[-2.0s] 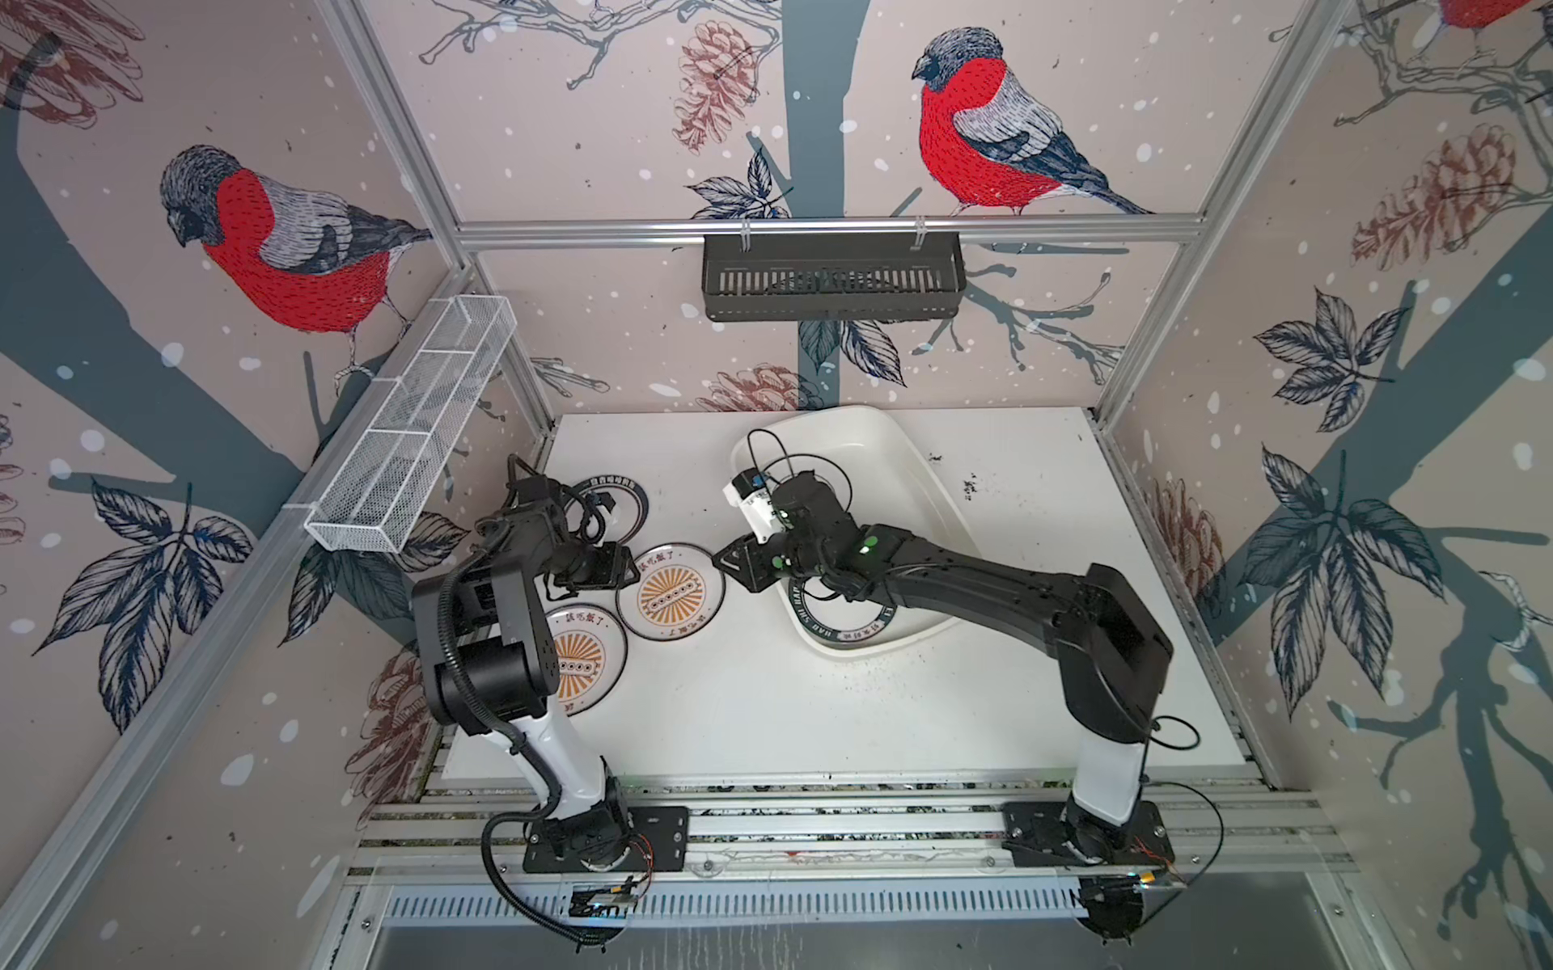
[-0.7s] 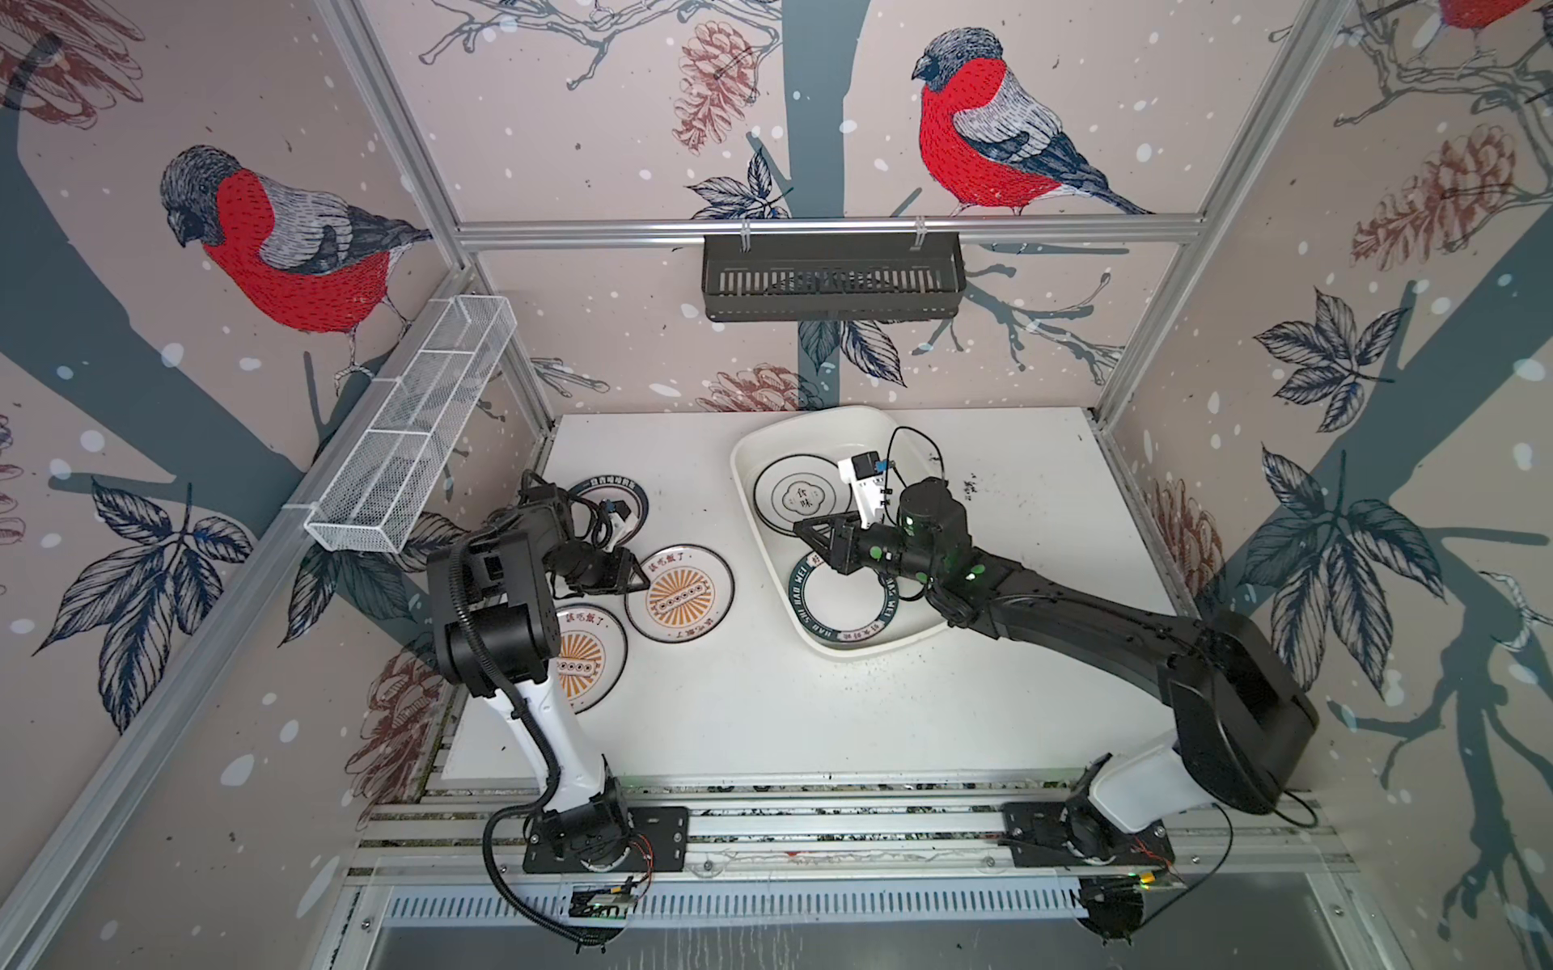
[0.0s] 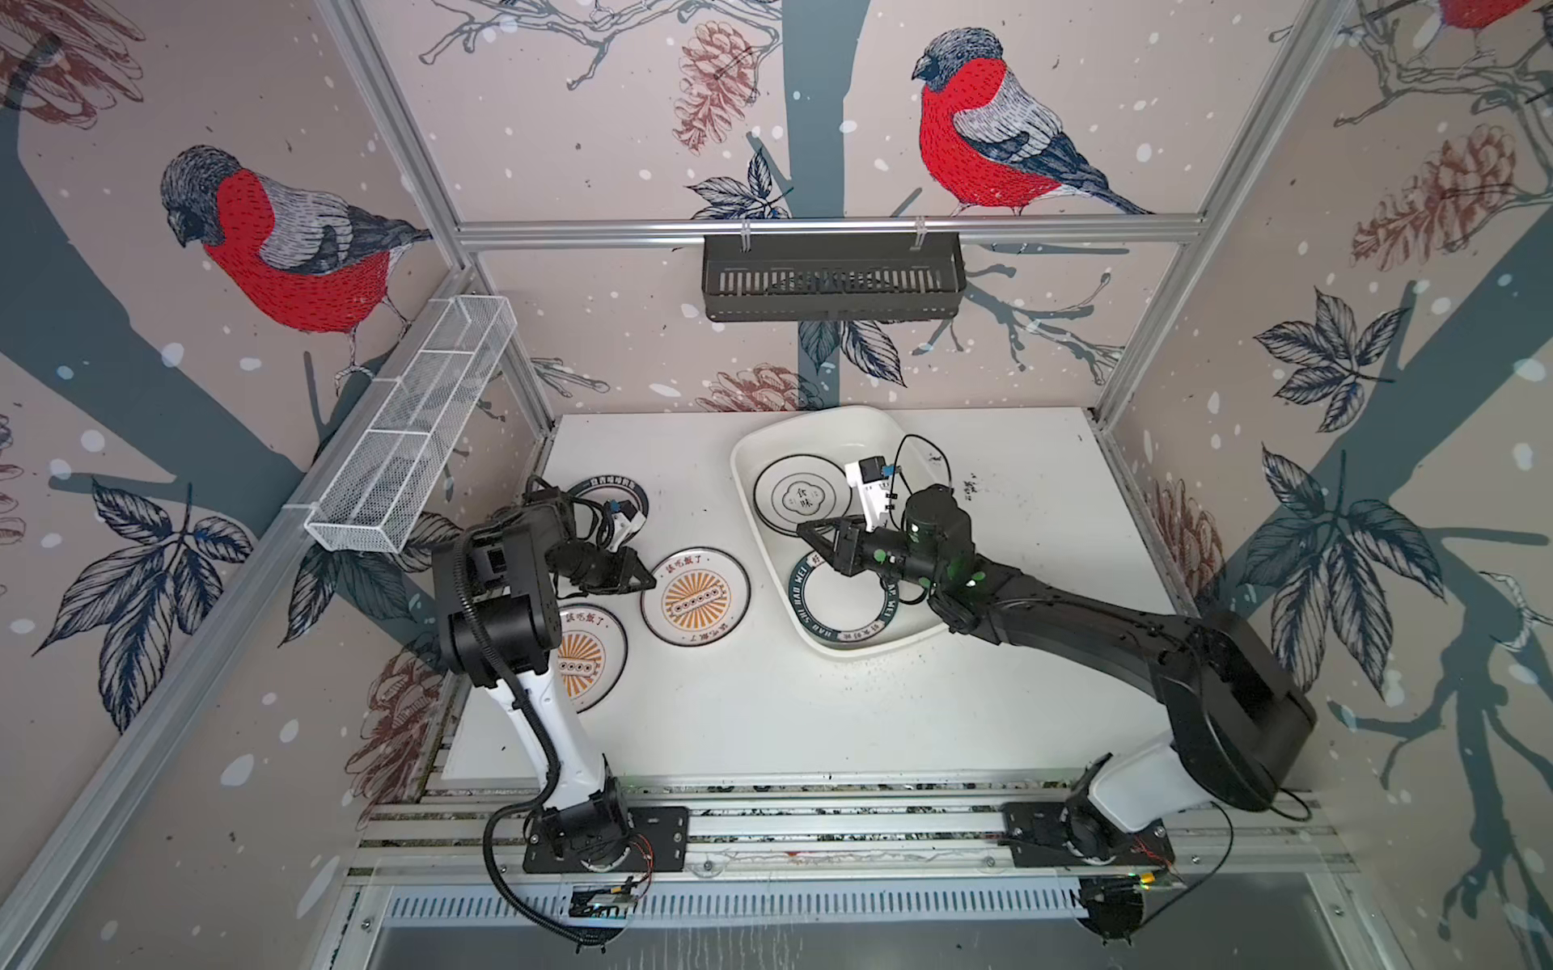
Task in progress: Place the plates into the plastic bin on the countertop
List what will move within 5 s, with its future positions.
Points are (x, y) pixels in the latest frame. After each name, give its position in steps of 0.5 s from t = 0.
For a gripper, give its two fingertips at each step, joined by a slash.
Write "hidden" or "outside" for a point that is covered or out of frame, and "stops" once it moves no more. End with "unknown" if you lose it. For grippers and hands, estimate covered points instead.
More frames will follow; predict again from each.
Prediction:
orange sunburst plate: (694, 597) (704, 599) (708, 606) (708, 606) (713, 613) (702, 589) (692, 557) (679, 536) (677, 521) (698, 504) (735, 508)
robot's left gripper: (649, 585)/(655, 584) (657, 588)/(663, 587) (663, 588)/(666, 587) (665, 594)/(669, 593) (672, 592)/(673, 592) (661, 564)/(662, 564) (647, 533)/(649, 533) (634, 507)/(635, 507) (629, 491)/(631, 491) (656, 474)/(658, 474) (690, 472)/(692, 472)

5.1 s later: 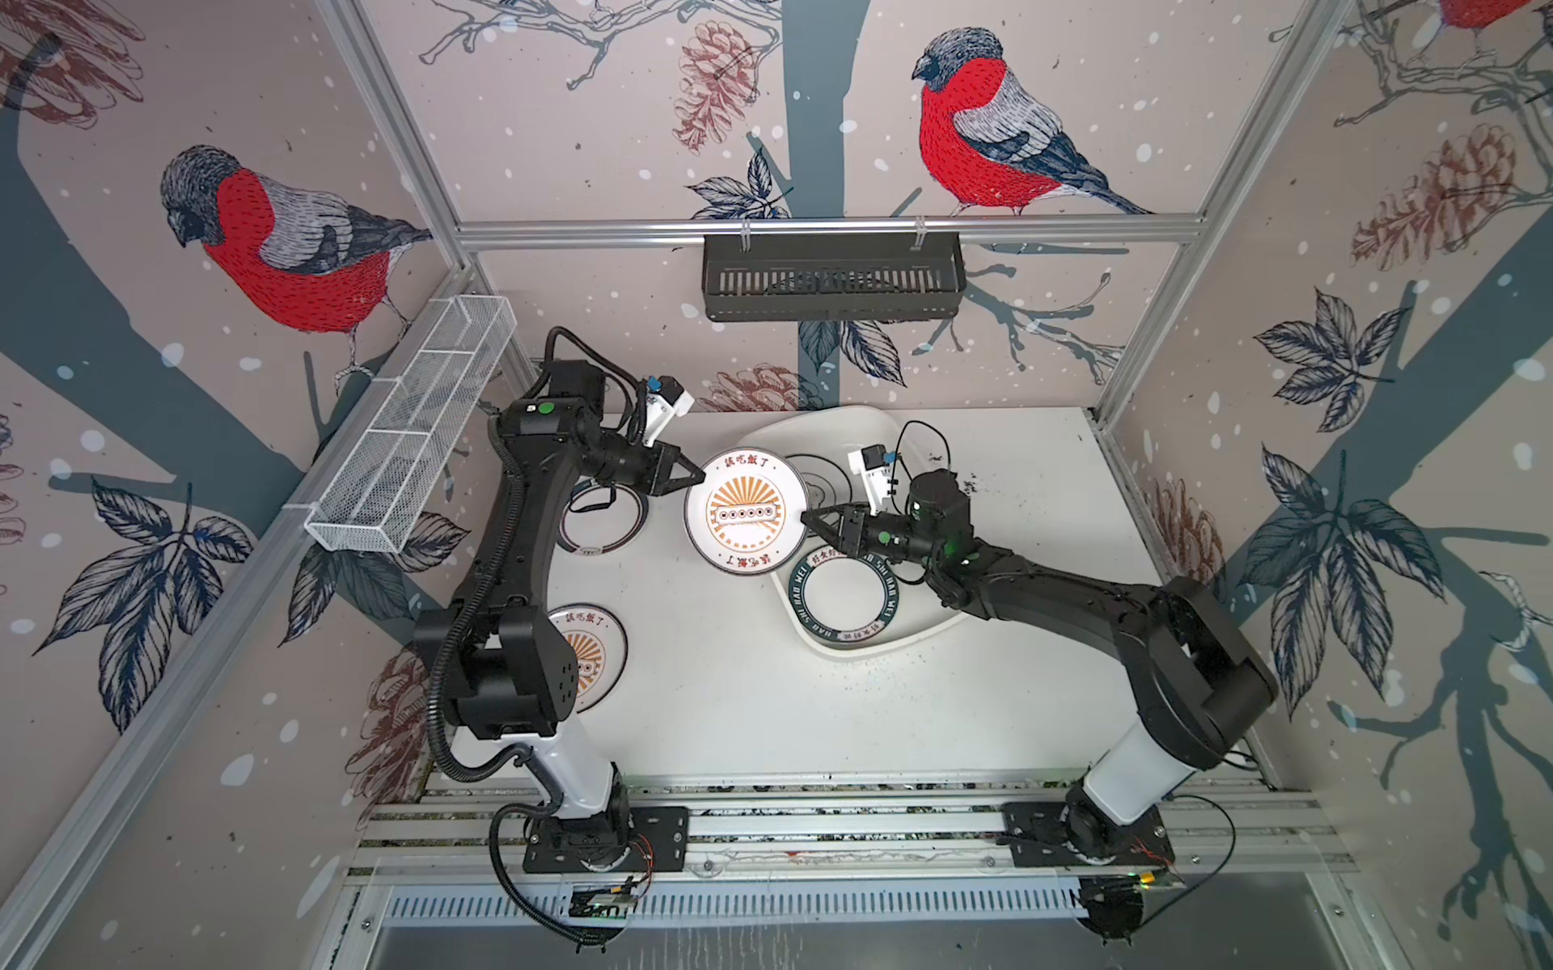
orange sunburst plate: (745, 512) (757, 510) (769, 517) (774, 521) (800, 508) (838, 522) (856, 548) (858, 567) (858, 576) stops
robot's left gripper: (700, 476)/(702, 477) (711, 474)/(713, 475) (723, 482)/(724, 483) (728, 486)/(732, 488) (719, 475)/(738, 483) stops
robot's right gripper: (802, 516)/(809, 515) (814, 516)/(821, 514) (816, 520)/(818, 519) (820, 520)/(821, 520) (834, 511)/(835, 511) (891, 508)/(892, 508) (901, 545)/(903, 545) (897, 557)/(898, 557) stops

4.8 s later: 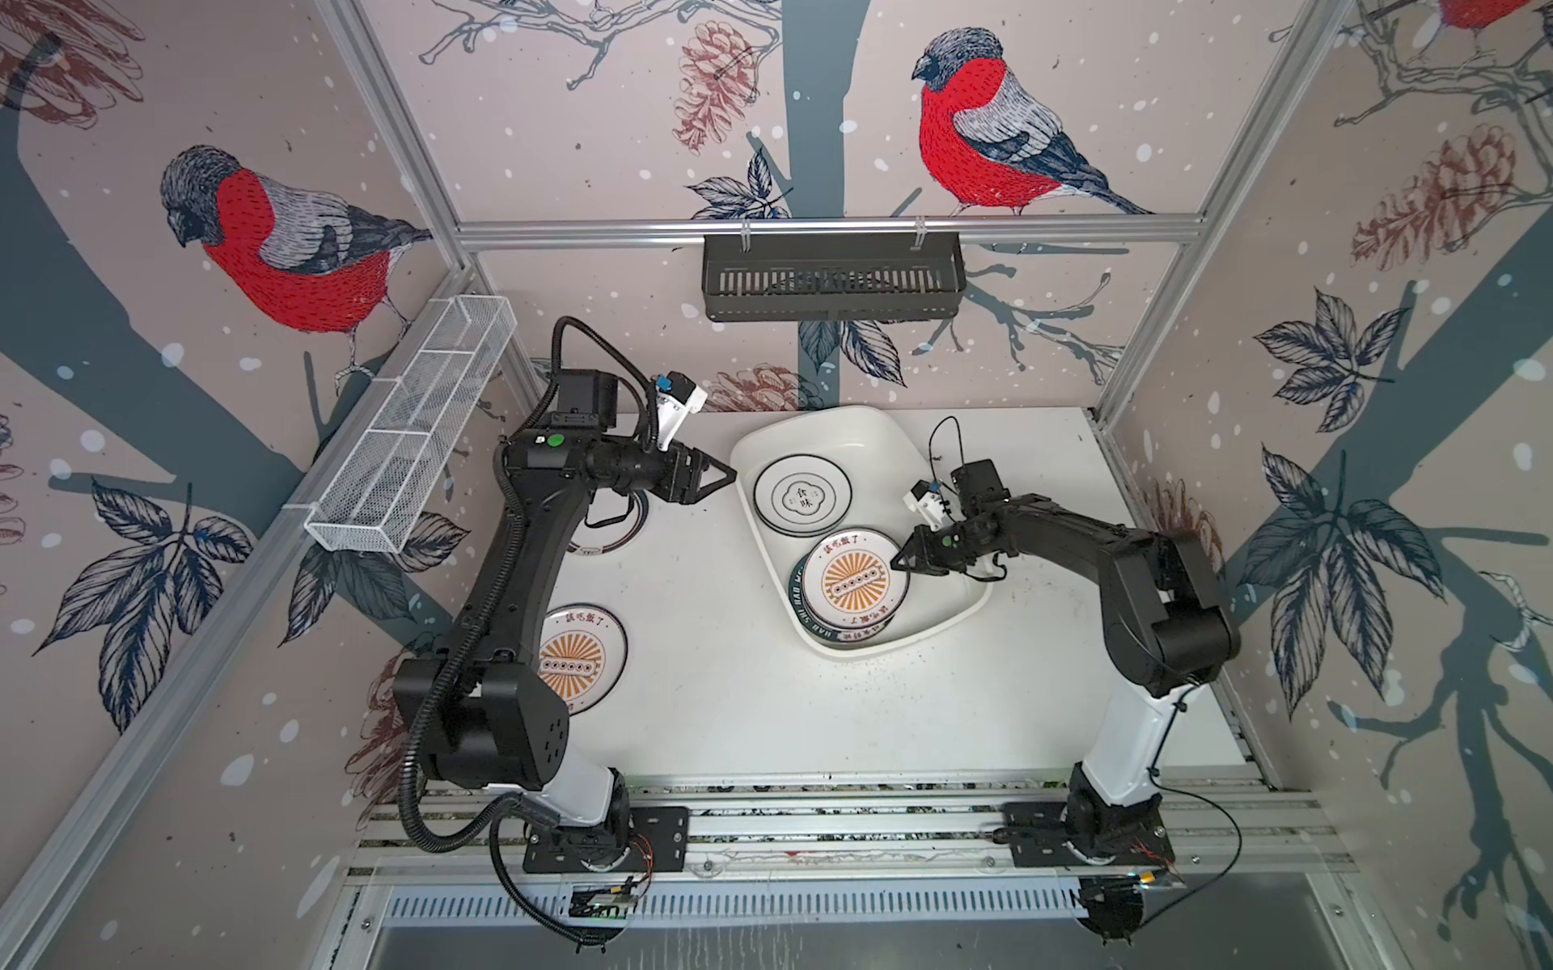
robot's left gripper: (709, 464)/(734, 476) (709, 464)/(734, 476) (710, 464)/(734, 476) (704, 461)/(733, 476) (655, 473)/(690, 475) (622, 510)/(662, 506) (578, 518)/(623, 512) (571, 528)/(614, 523) (595, 507)/(634, 505) (615, 514)/(651, 511) (634, 513)/(666, 510)
robot's right gripper: (891, 566)/(895, 567) (888, 565)/(894, 566) (889, 563)/(896, 564) (892, 554)/(900, 555) (898, 543)/(902, 543) (893, 531)/(898, 531) stops

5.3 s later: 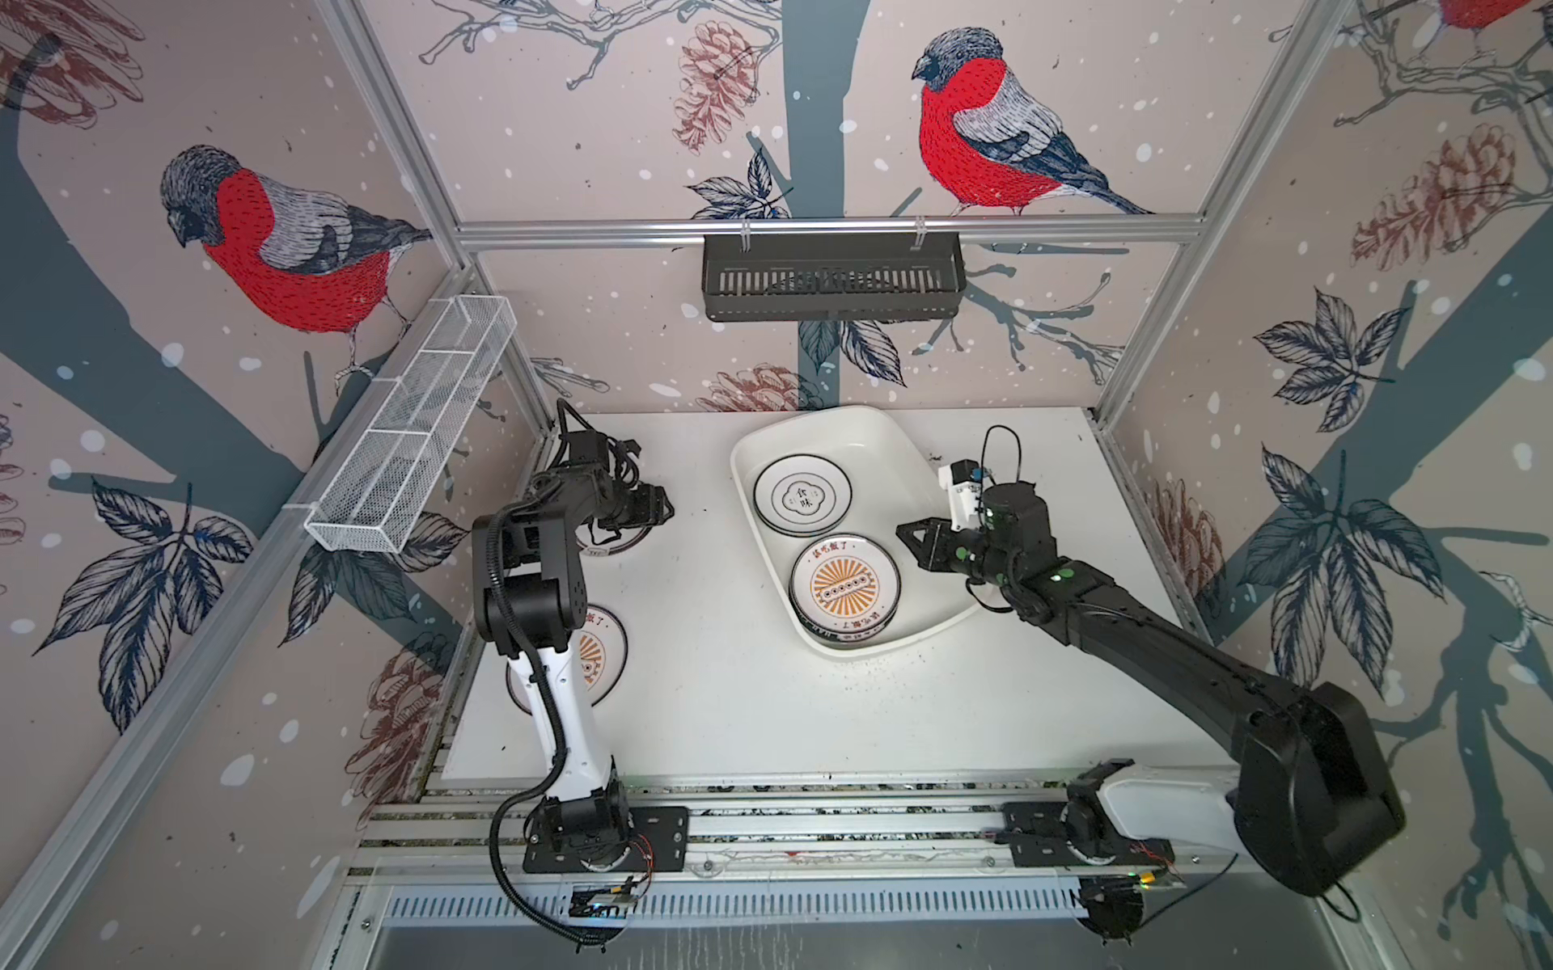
white plate with green and red rim: (609, 517) (631, 518) (645, 519) stops
robot's left gripper: (643, 516)/(673, 513) (671, 528)/(700, 526) (661, 511)/(694, 510) (609, 516)/(644, 506) (587, 526)/(619, 512) (585, 539)/(612, 525) (592, 538)/(615, 526) (604, 543)/(625, 530) (604, 549)/(624, 533) (608, 545)/(627, 529) (609, 534)/(629, 519)

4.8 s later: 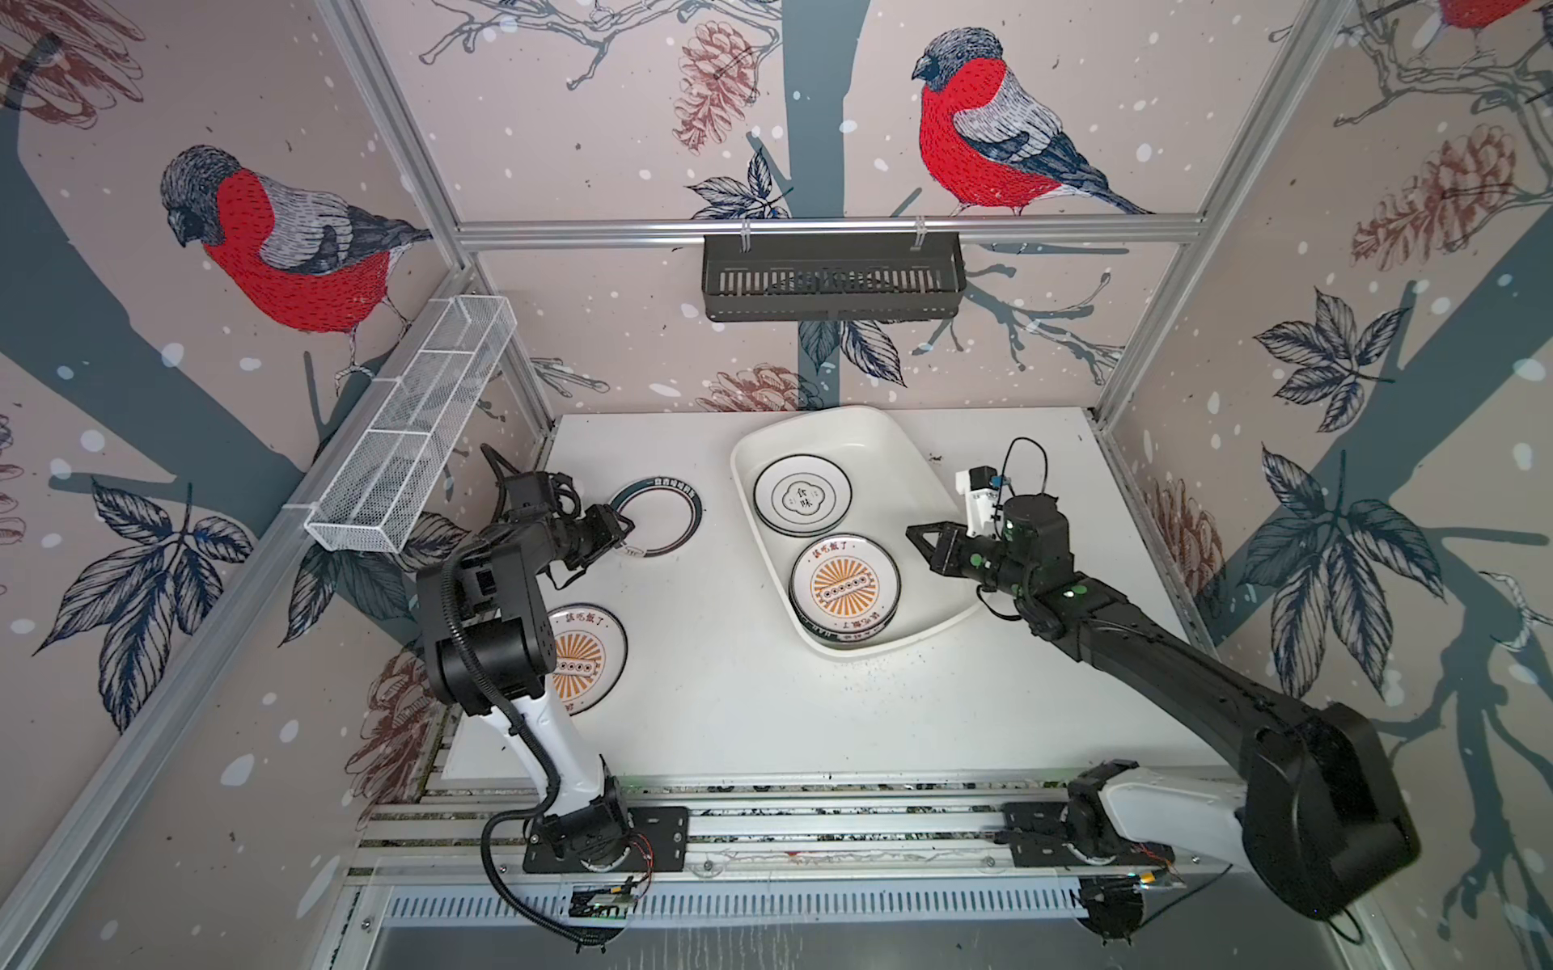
white plate with green and red rim: (655, 517) (653, 517) (653, 519) (653, 519) (653, 519) (661, 514) (668, 510) (666, 505) (665, 501) (663, 490) (665, 479)
robot's left gripper: (612, 540)/(632, 525) (606, 535)/(626, 520) (596, 520)/(619, 504) (595, 527)/(617, 511) (604, 526)/(619, 516) (615, 526)/(621, 521) (623, 519)/(625, 517) (621, 509)/(622, 508) (619, 506)/(621, 505) (617, 495)/(618, 494) (614, 491)/(615, 489)
robot's right gripper: (909, 530)/(914, 531) (908, 531)/(912, 532) (904, 529)/(909, 530) (904, 528)/(909, 529) (905, 529)/(909, 530) (898, 528)/(902, 528) (877, 521)/(881, 522) (876, 518)/(880, 519) (876, 516)/(880, 516) (867, 507)/(874, 508) (828, 495)/(841, 496)

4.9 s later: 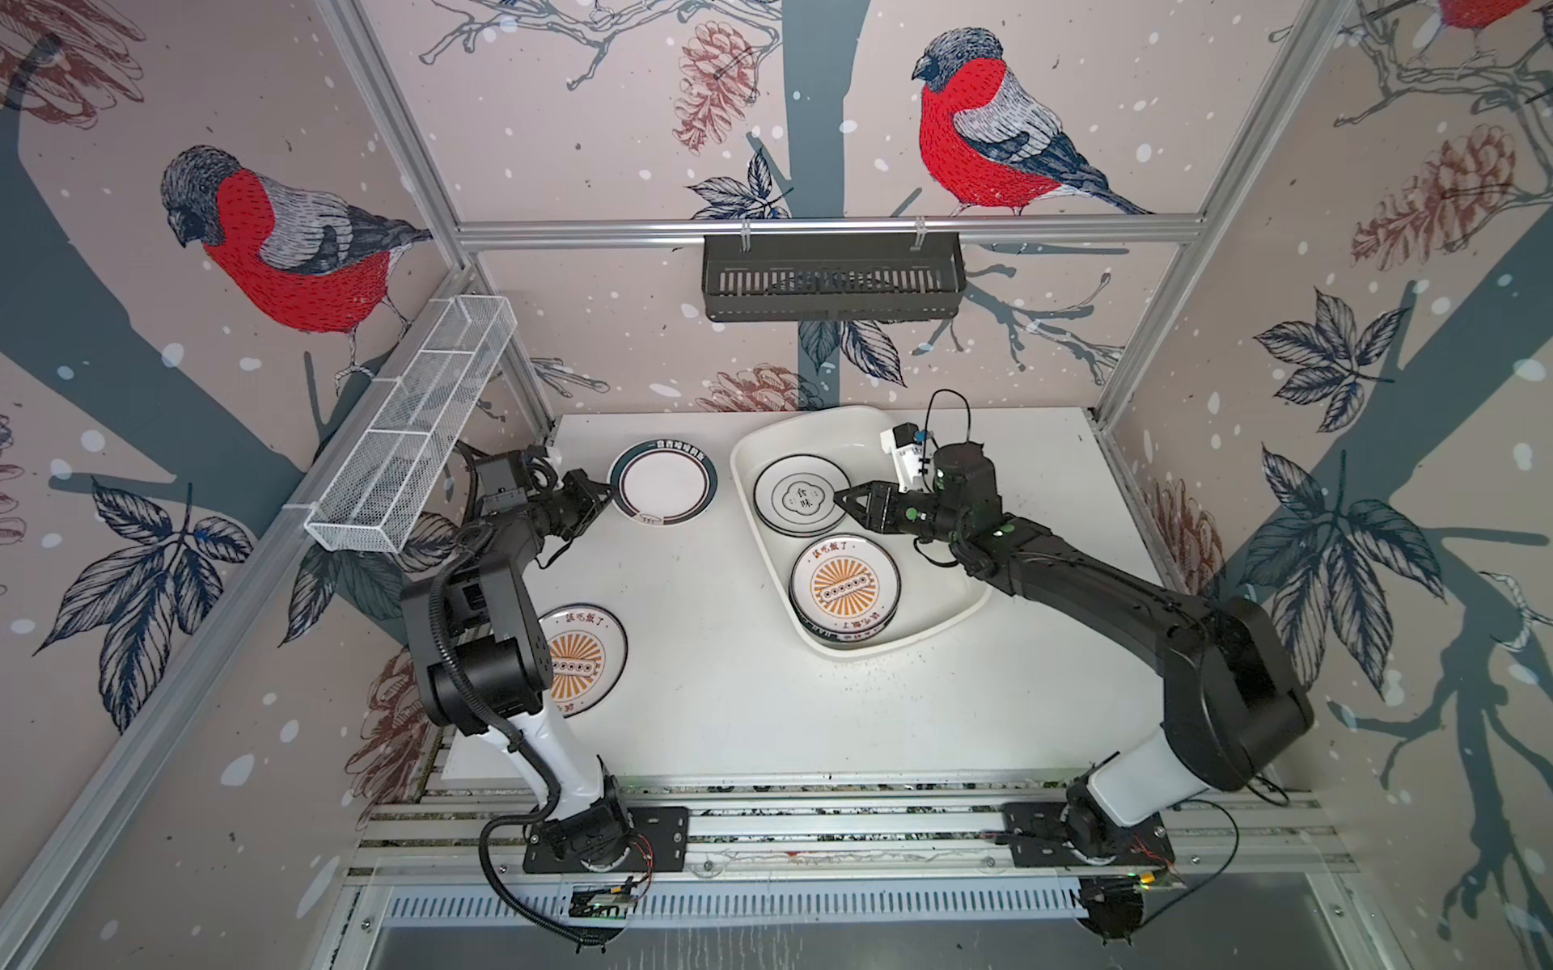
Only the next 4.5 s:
white plate with green and red rim: (663, 480) (675, 476) (687, 472) (699, 468) (721, 470) (730, 470) (730, 463) (740, 468) (811, 463) (857, 529)
robot's left gripper: (613, 490)/(614, 489) (619, 488)/(620, 487) (635, 481)/(636, 480) (650, 475)/(650, 473) (669, 474)/(670, 472) (679, 471)/(680, 470) (677, 464)/(678, 464) (669, 467)/(684, 456) (660, 455)/(679, 446) (658, 449)/(678, 441)
robot's right gripper: (835, 496)/(846, 497) (806, 494)/(820, 494) (765, 483)/(780, 483) (749, 480)/(763, 481) (752, 477)/(764, 478) (758, 476)/(765, 477) (764, 473)/(766, 474) (778, 474)/(779, 474) (850, 470)/(851, 470) (894, 532)/(895, 532)

